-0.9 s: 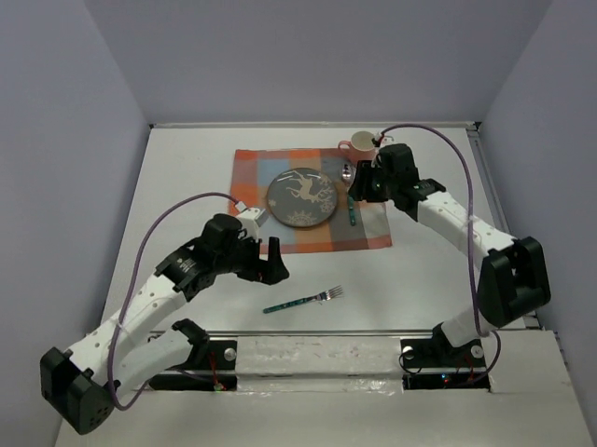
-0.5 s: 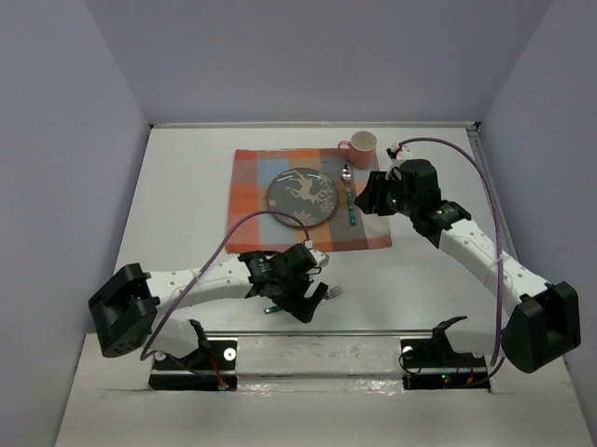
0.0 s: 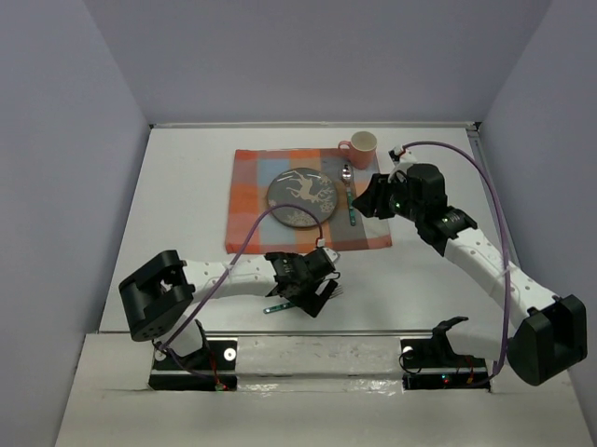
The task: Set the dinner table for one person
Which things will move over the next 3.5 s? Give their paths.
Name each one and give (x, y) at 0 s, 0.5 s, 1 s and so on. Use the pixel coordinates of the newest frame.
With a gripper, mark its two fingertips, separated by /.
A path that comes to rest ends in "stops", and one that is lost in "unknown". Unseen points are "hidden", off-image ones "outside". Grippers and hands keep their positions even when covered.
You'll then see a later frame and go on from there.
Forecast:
green-handled fork: (304, 300) (305, 299) (293, 264) (261, 201) (254, 191) (254, 196) stops
robot's left gripper: (291, 291)/(315, 310) (302, 304)/(306, 306) (294, 265)/(294, 265) (258, 186)/(258, 186) (255, 192)/(255, 192) (250, 197)/(258, 197) (229, 183)/(258, 180) (191, 166)/(226, 161)
robot's right gripper: (352, 202)/(362, 201) (358, 197)/(368, 196) (373, 190)/(383, 189) (367, 197)/(377, 197) (366, 196)/(375, 196) (365, 195)/(376, 196) (367, 195)/(382, 195) (382, 187)/(408, 190)

